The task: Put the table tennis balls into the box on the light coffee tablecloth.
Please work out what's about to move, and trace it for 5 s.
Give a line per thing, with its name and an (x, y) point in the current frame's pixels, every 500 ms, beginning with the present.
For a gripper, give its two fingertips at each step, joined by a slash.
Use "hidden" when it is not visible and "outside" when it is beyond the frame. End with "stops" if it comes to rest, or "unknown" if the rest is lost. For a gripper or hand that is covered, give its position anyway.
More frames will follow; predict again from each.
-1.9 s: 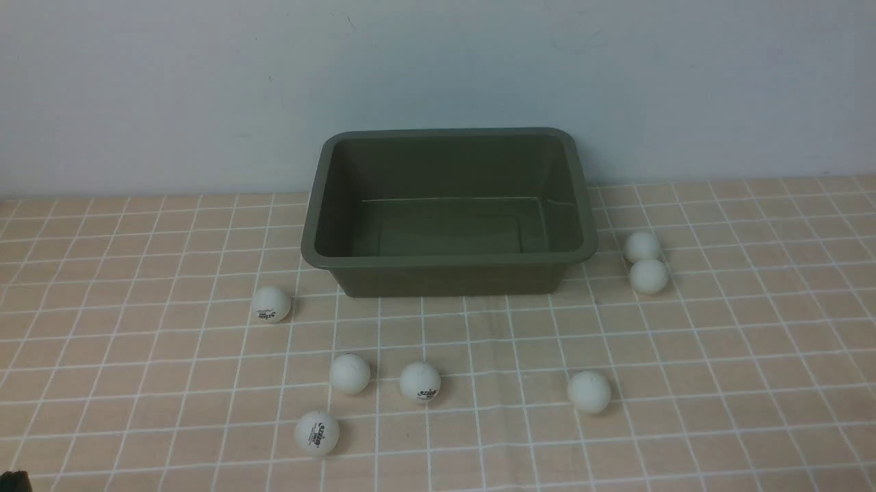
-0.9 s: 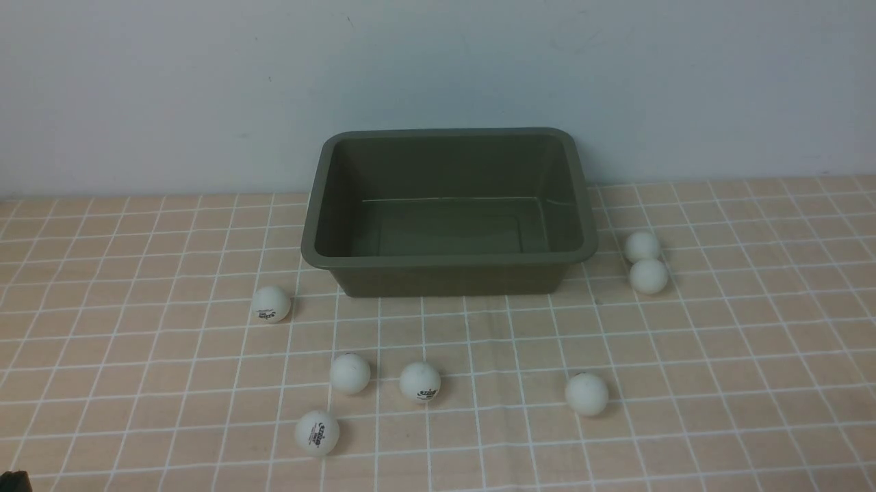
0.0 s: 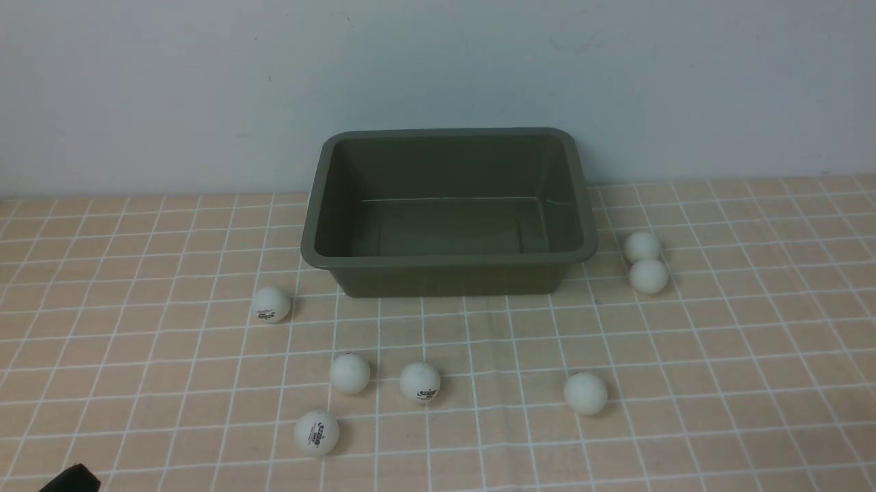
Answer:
white table tennis ball: (642, 247) (642, 247) (642, 247) (642, 247) (642, 247) (642, 247) (642, 247) (642, 247) (642, 247) (642, 247) (640, 192)
robot's left gripper: (82, 481)/(82, 481) (96, 461)/(96, 461) outside (206, 329)/(206, 329) (112, 405)/(112, 405) (96, 377)/(96, 377) (104, 379)/(104, 379) (108, 377)/(108, 377) stops
robot's right gripper: outside outside outside outside (766, 340)/(767, 340) (696, 259)/(697, 259) (660, 208)/(679, 207) (629, 208)/(668, 205) (623, 231)/(661, 228) (621, 245)/(657, 243) (622, 216)/(652, 214)

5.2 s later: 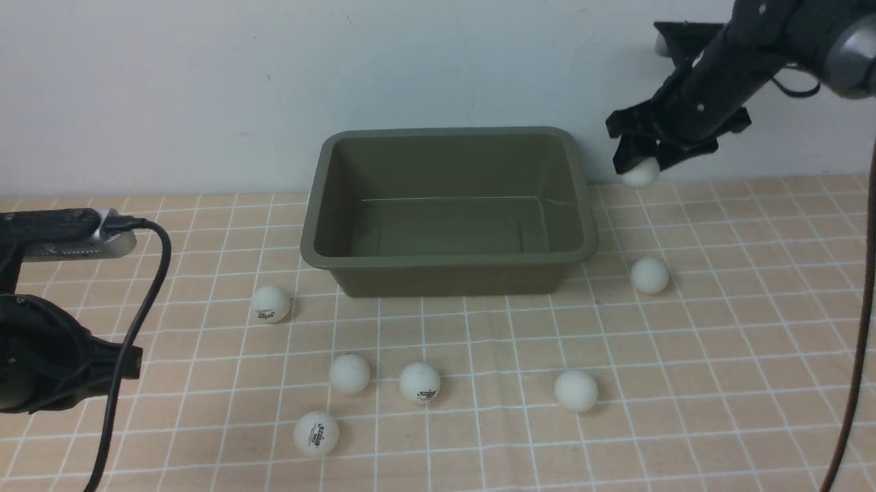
white table tennis ball: (639, 169) (588, 200) (536, 231) (491, 256) (465, 265) (457, 265) (460, 265) (471, 264) (481, 264) stops
white table tennis ball: (649, 276) (649, 276) (649, 276) (649, 276) (649, 276) (649, 276) (649, 276) (654, 276) (635, 260) (571, 223) (519, 209)
robot's right gripper: (618, 168)/(649, 167) (518, 157)/(547, 158) (488, 224)/(516, 220) (484, 212)/(515, 208) (608, 108)/(647, 102) (664, 235)/(703, 230) (630, 259)/(665, 253) (628, 282)/(661, 275) (636, 220)/(668, 213) (523, 188)/(552, 181) (493, 199)/(527, 187)

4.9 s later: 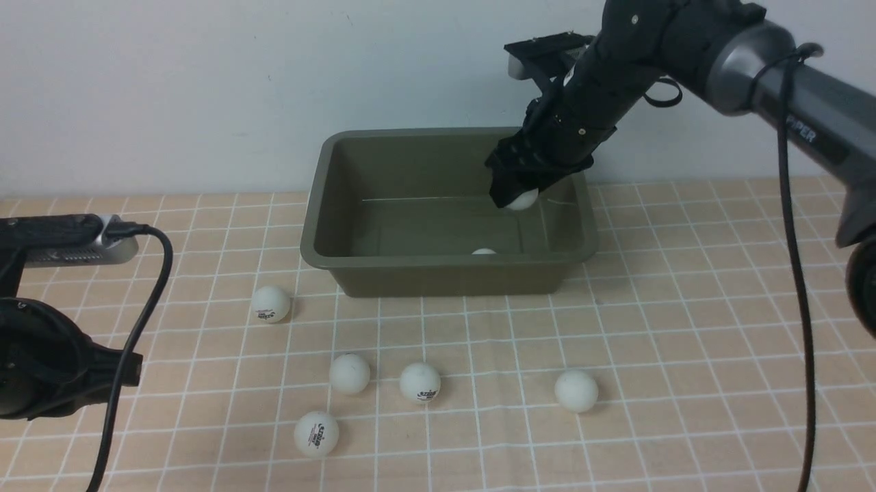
white table tennis ball: (483, 264) hidden (475, 266) (449, 264) (427, 264) (405, 265) (398, 265) (406, 265) (411, 265) stops
white table tennis ball: (520, 193) (484, 260) (360, 262) (359, 262) hidden hidden hidden hidden hidden hidden hidden
white table tennis ball: (576, 390) (576, 390) (576, 390) (576, 389) (576, 387) (576, 385) (523, 252) hidden hidden (446, 206) (432, 197)
robot's left gripper: (112, 387)/(112, 387) (112, 387)/(112, 387) (113, 396)/(113, 396) (128, 390)/(128, 390) (133, 387)/(133, 387) (133, 387)/(133, 387) (133, 387)/(133, 387) (133, 387)/(133, 387) (133, 387)/(133, 387) (192, 384)/(192, 384) (269, 264)/(269, 264)
robot's right gripper: (495, 198)/(526, 188) (508, 169)/(547, 154) (599, 185)/(648, 167) (575, 365)/(616, 338) (562, 397)/(599, 366) (562, 399)/(590, 376) (502, 264)/(534, 245) (513, 207)/(543, 193) (503, 208)/(540, 191) (511, 110)/(553, 91) outside

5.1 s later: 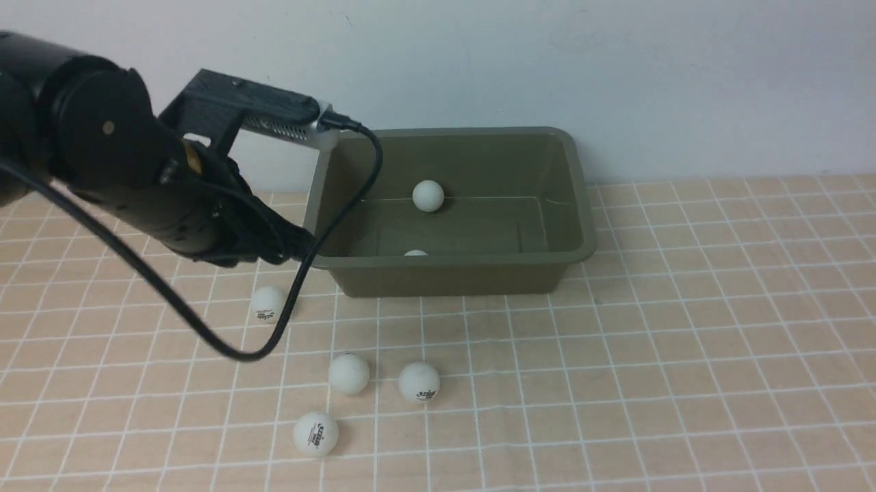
white table tennis ball with logo: (270, 305) (270, 305) (270, 305) (270, 305) (270, 305) (267, 305) (281, 268) (329, 182) (367, 241) (367, 236) (364, 226)
robot's left gripper: (255, 251)/(255, 251) (237, 234)/(259, 240) (225, 266)/(266, 265) (247, 274)/(286, 274) (253, 284)/(290, 284) (257, 306)/(293, 306) (244, 289)/(279, 292) (336, 175)/(370, 179) (364, 195)/(405, 204) (314, 160)/(362, 172) (290, 306)/(339, 322)

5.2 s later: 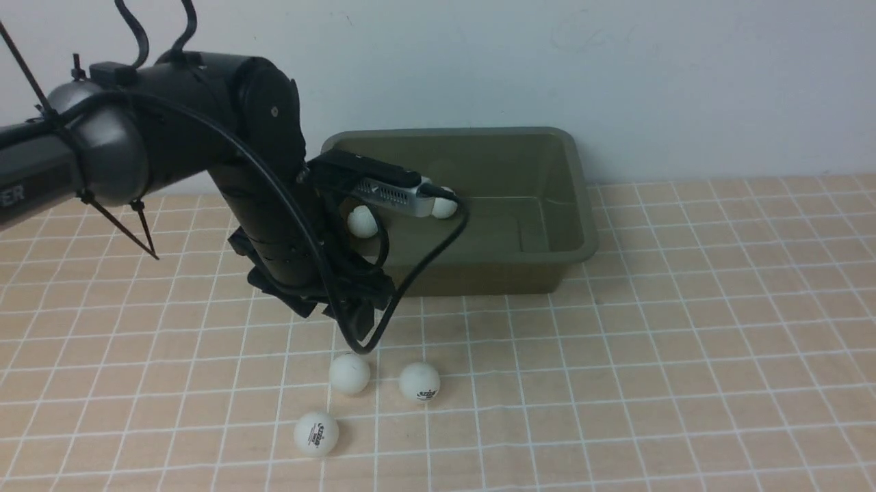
white table tennis ball with logo: (363, 221) (365, 239) (369, 254) (372, 260) hidden (397, 265) (397, 265) (397, 265) (415, 265) (437, 268) hidden
white table tennis ball: (349, 373) (349, 373) (349, 373) (349, 373) (349, 373) (348, 348) (364, 262) (381, 204) (375, 257) (500, 265) hidden
robot's left gripper: (315, 311)/(363, 331) (323, 328)/(367, 350) (327, 345)/(369, 367) (333, 349)/(376, 370) (333, 360)/(375, 380) (332, 364)/(362, 379) (362, 222)/(394, 236) (370, 191)/(400, 207) (367, 189)/(407, 212) (427, 193)/(474, 206) (404, 321)/(447, 352)

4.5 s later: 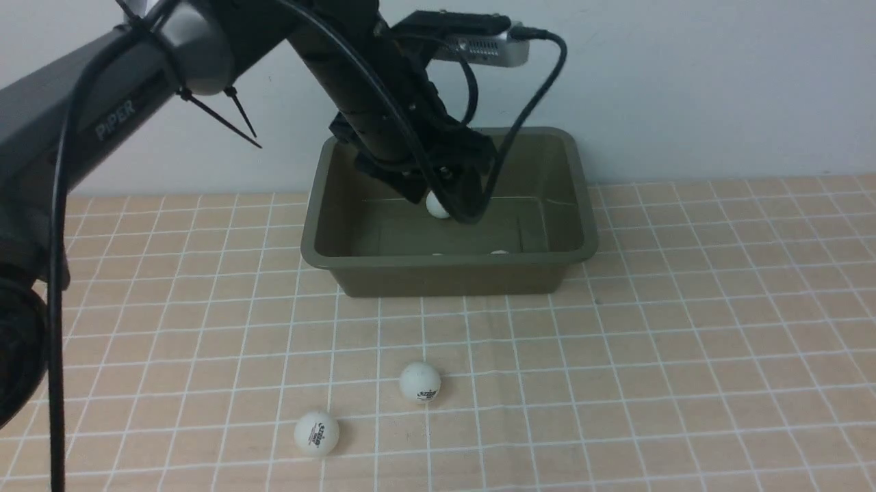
white table tennis ball with logo: (419, 383) (419, 383) (419, 383) (419, 383) (419, 383) (419, 383) (419, 383) (419, 383) (417, 389) (432, 292) (443, 219)
robot's left gripper: (427, 193)/(474, 206) (404, 321)/(447, 352) (397, 335)/(436, 369) (416, 339)/(453, 373) (415, 339)/(451, 373) (400, 341)/(437, 372) (395, 349)/(432, 380) (398, 364)/(434, 394) (411, 376)/(440, 398) (442, 276)/(470, 298) (418, 180)/(449, 199)

